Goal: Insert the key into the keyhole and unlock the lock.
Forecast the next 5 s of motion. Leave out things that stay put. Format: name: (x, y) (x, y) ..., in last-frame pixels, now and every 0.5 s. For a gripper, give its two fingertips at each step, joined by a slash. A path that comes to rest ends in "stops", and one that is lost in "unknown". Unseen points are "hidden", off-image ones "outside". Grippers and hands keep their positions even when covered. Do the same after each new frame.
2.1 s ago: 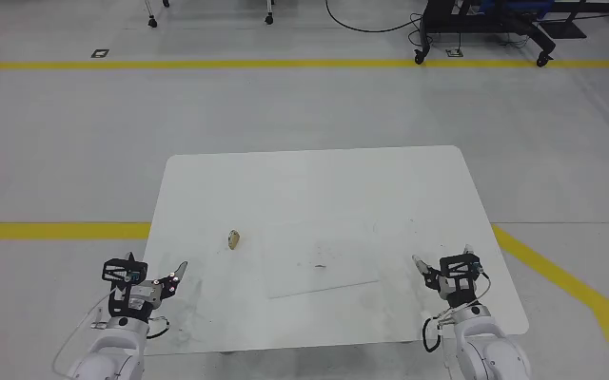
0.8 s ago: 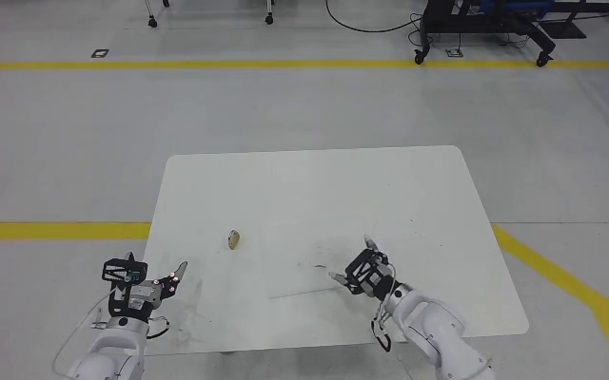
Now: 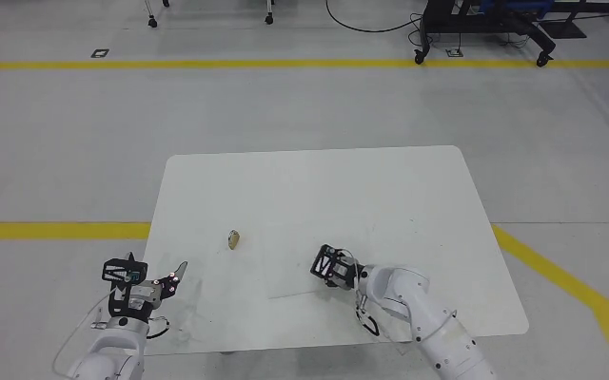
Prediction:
small metal key: hidden (322, 256) (329, 256) (330, 257) (328, 260) (327, 265) (329, 259) (335, 259) (332, 265) (325, 271) (325, 271)
white rectangular board: (318, 256) (323, 251) (329, 254) (329, 255) (329, 256) stops
robot's left gripper: (129, 255)/(189, 265) (129, 255)/(189, 265) (129, 255)/(189, 265) (130, 252)/(194, 265) (202, 239)/(245, 283) (246, 229)/(285, 269) (256, 237)/(290, 277) (256, 235)/(293, 276) (255, 252)/(270, 305) (290, 274)/(293, 306) (316, 281)/(319, 303)
robot's right gripper: (313, 266)/(315, 262) (318, 257)/(318, 256) (325, 257)/(325, 257) (325, 259)/(326, 259) (324, 263)/(324, 262) (324, 268)/(324, 268) (324, 261)/(324, 261) (333, 260)/(333, 260) (328, 269)/(328, 269) stops

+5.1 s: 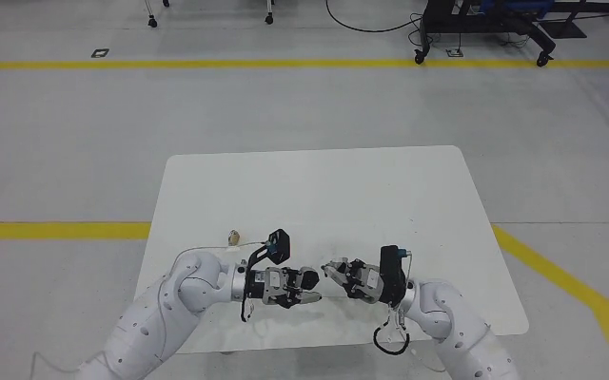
robot's left gripper: (318, 280)/(321, 303) (312, 270)/(315, 291) (321, 280)/(322, 294) (325, 285)/(325, 288) (329, 288)/(329, 292) (326, 283)/(326, 284) (323, 284)/(323, 284) (327, 281)/(327, 291) (327, 283)/(327, 283) stops
robot's right gripper: (323, 270)/(323, 270) (324, 273)/(324, 273) (320, 274)/(320, 274) (323, 273)/(323, 273) (324, 275)/(324, 275) (326, 275)/(326, 274) (330, 275)/(330, 274) (327, 277)/(327, 277) (327, 278)/(327, 277) (328, 278)/(328, 277) (325, 289)/(328, 265)

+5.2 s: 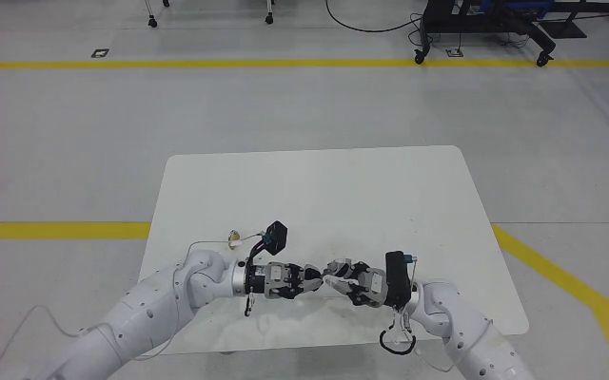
brass padlock: (233, 239) (233, 239) (233, 239) (233, 239) (233, 239) (233, 239) (233, 239) (233, 239) (234, 239) (241, 234) (248, 232)
robot's left gripper: (323, 283)/(323, 283) (325, 286)/(325, 287) (323, 283)/(323, 283) (317, 273)/(318, 281) (308, 257)/(309, 299) (252, 230)/(256, 283) (202, 230)/(232, 252) (218, 235)/(236, 247) (232, 233)/(240, 238) (237, 234)/(237, 234) (247, 227)/(247, 227)

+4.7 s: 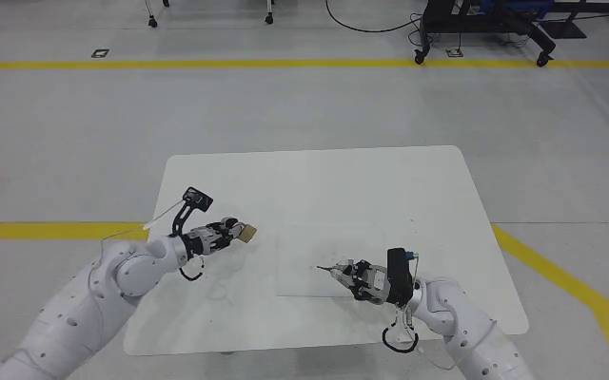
small metal key: (327, 269) (327, 269) (323, 256) (317, 248) (313, 246) (316, 244) (338, 222) (362, 209) (392, 199) (376, 208) (346, 233)
brass padlock: (245, 232) (250, 232) (279, 251) (294, 256) (302, 258) (297, 255) (298, 252) (299, 234) (297, 217) (297, 218) (298, 226)
robot's left gripper: (241, 226)/(242, 227) (247, 227)/(247, 227) (281, 256)/(281, 256) (299, 251)/(299, 251) (304, 248)/(304, 249) (304, 242)/(304, 242) (304, 242)/(304, 242) (305, 212)/(305, 212) (305, 209)/(305, 209) (305, 211)/(305, 210) (303, 226)/(303, 225)
robot's right gripper: (329, 273)/(329, 272) (329, 273)/(329, 272) (329, 258)/(329, 257) (318, 251)/(318, 251) (314, 252)/(314, 252) (313, 252)/(313, 252) (339, 229)/(339, 229) (371, 212)/(371, 212) (398, 205)/(398, 205) (381, 200)/(381, 200) (342, 243)/(342, 242)

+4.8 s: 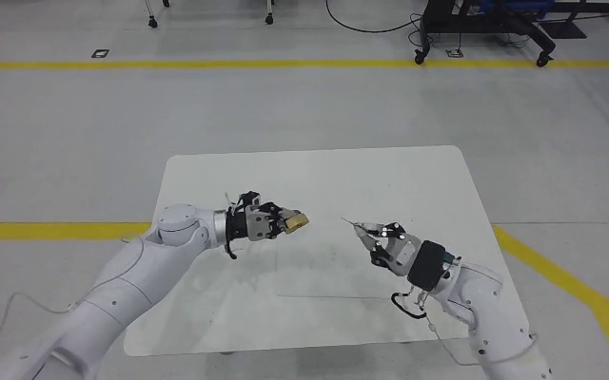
small metal key: (350, 222) (341, 248) (338, 248) (333, 257) (328, 267) (327, 265) (326, 263) (325, 262) (323, 262) (321, 259) (320, 252)
brass padlock: (295, 221) (303, 234) (307, 234) (311, 243) (315, 252) (315, 251) (316, 251) (316, 251) (316, 251) (316, 251) (315, 244)
robot's left gripper: (301, 216)/(301, 215) (309, 232)/(309, 231) (313, 231)/(313, 231) (315, 242)/(316, 242) (320, 250)/(321, 250) (322, 250)/(322, 250) (322, 250)/(322, 250) (322, 250)/(322, 250) (322, 250)/(322, 250) (322, 250)/(322, 250) (321, 243)/(321, 243)
robot's right gripper: (352, 228)/(353, 227) (342, 253)/(343, 252) (340, 253)/(340, 252) (341, 260)/(341, 260) (331, 271)/(331, 270) (329, 266)/(329, 265) (330, 262)/(330, 261) (330, 263)/(330, 262) (326, 266)/(326, 266) (323, 264)/(323, 263) (322, 274)/(319, 246)

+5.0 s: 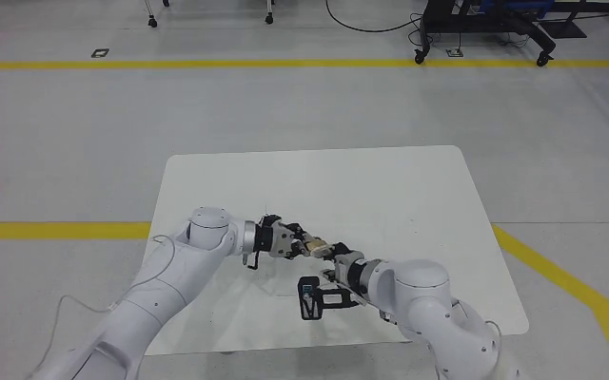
small metal key: (320, 252) (317, 236) (318, 222) (319, 215) (320, 217) stops
brass padlock: (315, 244) (313, 227) (312, 213) (313, 206) (315, 208) stops
robot's left gripper: (321, 243)/(321, 243) (317, 216)/(317, 216) (311, 198)/(311, 197) (315, 198)/(315, 198) (318, 202)/(318, 201) (320, 203)/(319, 203) (320, 202)/(320, 202) (318, 200)/(318, 200) (318, 202)/(318, 202) stops
robot's right gripper: (322, 274)/(319, 246) (328, 280)/(335, 215) (311, 275)/(322, 216) (312, 238)/(319, 214) (318, 232)/(324, 209) (318, 221)/(318, 220) (319, 224)/(319, 223) (321, 223)/(322, 222) (315, 251)/(340, 199) (325, 241)/(331, 208) (320, 225)/(320, 224)

